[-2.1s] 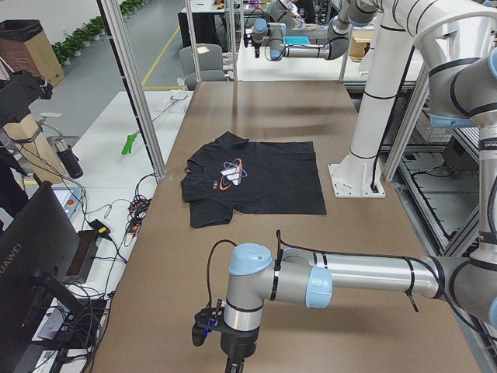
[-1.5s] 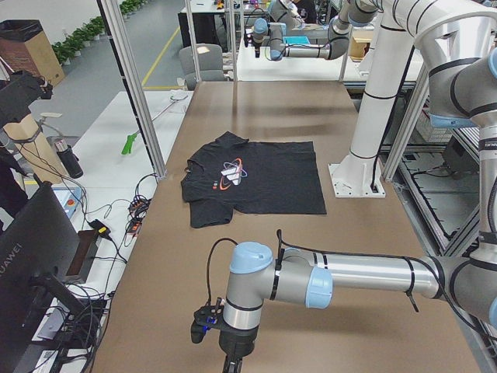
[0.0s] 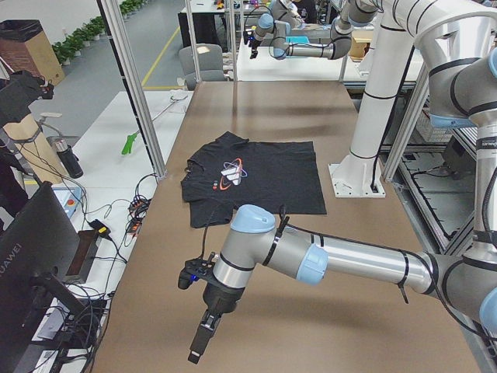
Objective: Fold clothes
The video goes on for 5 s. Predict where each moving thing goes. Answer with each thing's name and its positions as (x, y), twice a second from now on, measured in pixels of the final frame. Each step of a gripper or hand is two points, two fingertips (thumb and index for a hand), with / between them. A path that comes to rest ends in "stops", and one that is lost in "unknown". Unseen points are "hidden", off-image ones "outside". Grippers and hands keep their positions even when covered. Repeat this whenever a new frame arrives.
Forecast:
grey office chair: (31, 124) (31, 124) (32, 124) (43, 120) (56, 112) (68, 105) (75, 103) stops
left gripper: (193, 363)/(194, 355) (175, 334)/(177, 327) (160, 303)/(162, 298) (165, 266)/(167, 262) (177, 243)/(178, 239) (188, 234)/(189, 230) (191, 232)/(193, 227) (193, 224)/(194, 221) (194, 217)/(194, 214) (201, 202)/(201, 201) (215, 179)/(215, 178)
right gripper: (252, 59)/(252, 58) (244, 72)/(245, 70) (237, 86)/(237, 84) (227, 112)/(228, 110) (223, 126)/(224, 124) (223, 131)/(224, 129) stops
hand on the right: outside outside outside outside outside (40, 70)/(49, 67) (51, 69)/(60, 64) outside outside outside outside

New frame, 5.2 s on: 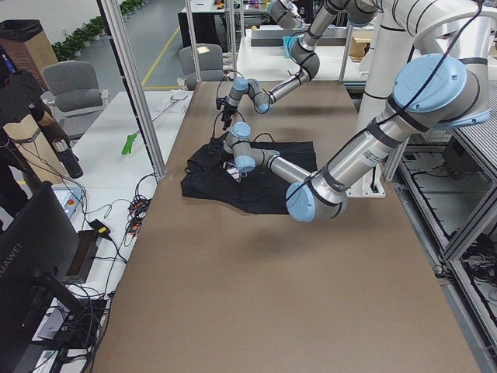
left gripper: (221, 168)/(221, 166) (219, 167)/(219, 165) (219, 167)/(219, 165) (219, 167)/(219, 166) (218, 168)/(218, 166) (218, 169)/(218, 167) (216, 174)/(216, 172) (221, 176)/(221, 173) (227, 177)/(228, 174) (234, 178)/(235, 175) (259, 187)/(259, 183)
right gripper: (224, 131)/(225, 128) (225, 132)/(226, 130) (226, 133)/(227, 131) (227, 133)/(228, 132) (229, 134)/(229, 133) (227, 134)/(227, 132) (224, 135)/(224, 133) (229, 137)/(229, 135) (236, 140)/(237, 138) (243, 142)/(244, 140) (262, 143)/(263, 140)
hand on the right: outside (88, 92)/(91, 94) (93, 91)/(96, 94) (99, 91)/(103, 94) (105, 90)/(109, 93) (108, 87)/(112, 90) stops

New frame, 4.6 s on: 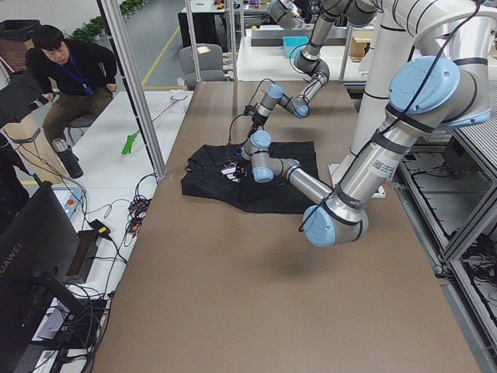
left gripper: (236, 179)/(237, 176) (268, 190)/(269, 186) (301, 201)/(301, 197) (313, 210)/(313, 206) (323, 218)/(322, 214) (324, 218)/(323, 214) (325, 218)/(325, 214) (324, 216)/(324, 213) (323, 213)/(323, 212) stops
right gripper: (245, 143)/(246, 141) (269, 143)/(270, 140) (293, 143)/(294, 140) (297, 140)/(298, 137) (298, 137)/(299, 134) (298, 137)/(299, 134) (298, 137)/(299, 134) (298, 137)/(299, 134) (298, 137)/(299, 134) (303, 141)/(304, 138) (308, 142)/(308, 140)
hand on the left: (54, 96)/(51, 101) (52, 95)/(50, 100) (51, 94)/(49, 98) (49, 101)/(46, 106) (47, 110)/(44, 115) outside outside outside (41, 128)/(40, 133) (47, 129)/(45, 134) (67, 126)/(66, 131)
hand on the right: (109, 89)/(113, 92) (108, 88)/(112, 91) (107, 86)/(111, 90) (105, 92)/(109, 95) (103, 98)/(107, 102) (98, 105)/(103, 109) (94, 112)/(99, 115) (100, 110)/(104, 114) (105, 109)/(108, 114) stops

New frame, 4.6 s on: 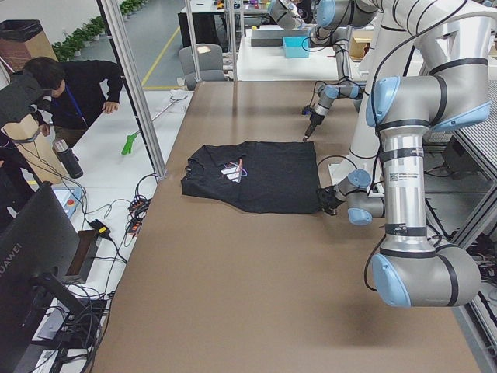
black T-shirt: (255, 177) (255, 177) (255, 177) (255, 177) (251, 173) (247, 169) (247, 167) (255, 171) (264, 176) (267, 179) (263, 180)
green-handled reacher tool: (152, 122) (152, 122) (152, 122) (151, 122) (134, 121) (116, 119) (103, 119) stops
left gripper: (322, 212)/(322, 211) (322, 212)/(322, 211) (322, 212)/(322, 210) (322, 211)/(322, 209) (317, 193)/(317, 191) (310, 173)/(310, 171) (305, 158)/(305, 157) (300, 157)/(300, 156) (296, 157)/(296, 155) (281, 161)/(281, 160) (251, 174)/(251, 172)
right gripper: (304, 142)/(305, 139) (309, 142)/(309, 140) (313, 142)/(313, 141) (314, 142)/(314, 140) (309, 133)/(309, 132) (303, 124)/(303, 122) (298, 117)/(298, 116) (295, 117)/(295, 115) (292, 116)/(292, 115) (283, 119)/(283, 117) (268, 125)/(268, 124)
hand on the left: (49, 129)/(47, 134) (75, 125)/(75, 130) (101, 122)/(103, 125) (132, 119)/(135, 122) (119, 118)/(121, 121) (101, 117)/(102, 121) (88, 114)/(89, 119) (90, 108)/(91, 111) (91, 102)/(94, 103) (91, 97)/(95, 97) (89, 93)/(93, 94)
hand on the right: (103, 109)/(107, 113) (105, 107)/(107, 113) (108, 105)/(107, 112) (113, 103)/(114, 108) (108, 102)/(109, 107) (103, 101)/(103, 107) (99, 100)/(98, 106) (99, 100)/(98, 105) (99, 100)/(97, 105) (98, 100)/(96, 105) (96, 102)/(94, 108)

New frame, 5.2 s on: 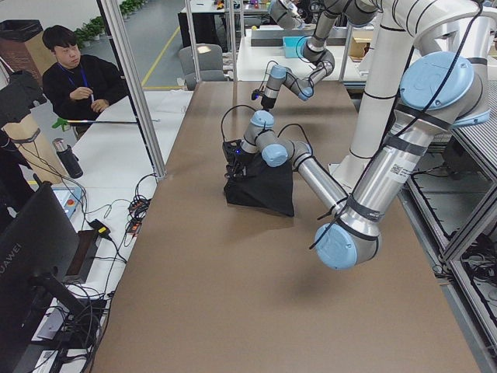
black T-shirt: (261, 180) (260, 181) (258, 181) (257, 182) (257, 182) (257, 182) (253, 185) (246, 186) (240, 184) (236, 183) (235, 183)
left gripper: (236, 180)/(236, 178) (251, 194)/(251, 192) (267, 209)/(267, 206) (282, 224)/(282, 220) (290, 222)/(289, 219) (297, 219)/(296, 215) (279, 224)/(278, 221) (248, 224)/(247, 223) (205, 211)/(205, 210) (191, 215)/(192, 213) (193, 226)/(194, 222)
right gripper: (261, 128)/(261, 127) (263, 131)/(264, 129) (266, 135)/(266, 132) (268, 138)/(269, 135) (269, 139)/(270, 136) (270, 140)/(271, 137) (270, 140)/(271, 137) (271, 140)/(271, 137) (271, 142)/(272, 139) (269, 146)/(269, 143) (264, 152)/(265, 148)

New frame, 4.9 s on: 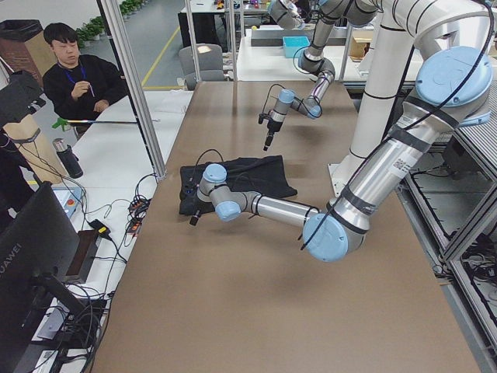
black T-shirt: (235, 183) (235, 183) (235, 183) (235, 183) (236, 182) (247, 180) (255, 177) (261, 173) stops
left gripper: (193, 225)/(193, 221) (195, 228)/(196, 224) (197, 230)/(199, 226) (198, 231)/(200, 227) (199, 232)/(200, 228) (199, 232)/(200, 228) (200, 233)/(201, 229) (200, 233)/(202, 229) stops
right gripper: (265, 151)/(266, 148) (263, 154)/(263, 151) (261, 158)/(261, 155) (261, 159)/(261, 157) (264, 158)/(264, 157) (276, 156)/(276, 155) (283, 153)/(283, 151) (287, 149)/(287, 147) (288, 152)/(288, 150) stops

